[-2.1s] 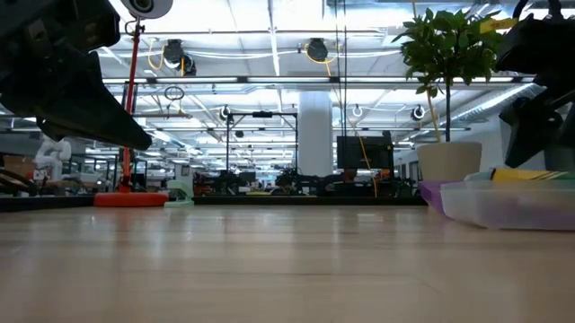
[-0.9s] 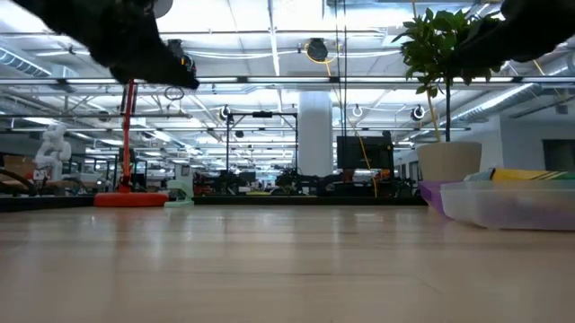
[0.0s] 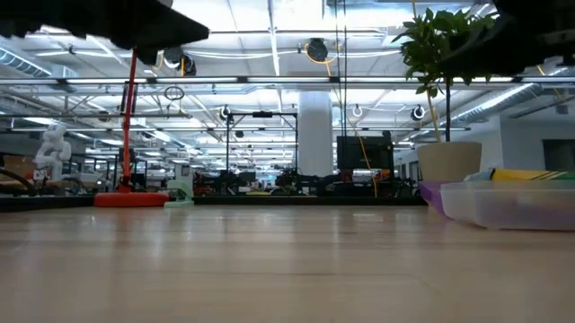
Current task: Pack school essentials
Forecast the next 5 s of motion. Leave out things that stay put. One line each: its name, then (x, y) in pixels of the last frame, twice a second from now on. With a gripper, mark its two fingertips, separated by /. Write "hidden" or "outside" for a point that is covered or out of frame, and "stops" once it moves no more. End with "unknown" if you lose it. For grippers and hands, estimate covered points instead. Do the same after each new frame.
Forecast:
robot's left gripper: (209, 29)/(209, 29) (195, 52)/(195, 52) (195, 52)/(195, 52) (196, 54)/(195, 53) (197, 55)/(197, 55) (197, 54)/(197, 53) (197, 53)/(197, 53) (162, 75)/(162, 75) (158, 53)/(157, 53) (147, 64)/(147, 64) (148, 71)/(148, 71)
robot's right gripper: (437, 60)/(437, 60) (450, 86)/(450, 86) (461, 72)/(461, 72) (458, 58)/(458, 58) (458, 54)/(458, 54) (465, 56)/(465, 56) (454, 84)/(454, 84) stops

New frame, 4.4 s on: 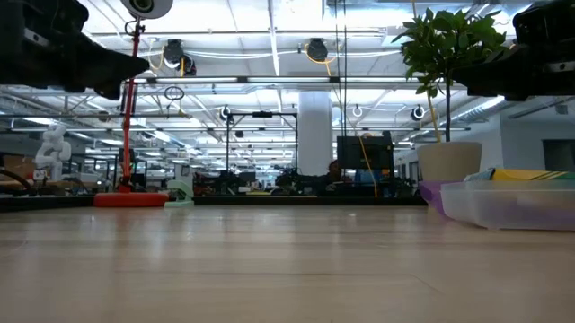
robot's left gripper: (148, 60)/(148, 60) (148, 70)/(148, 70) (144, 81)/(144, 81) (131, 58)/(131, 58) (136, 73)/(136, 73) stops

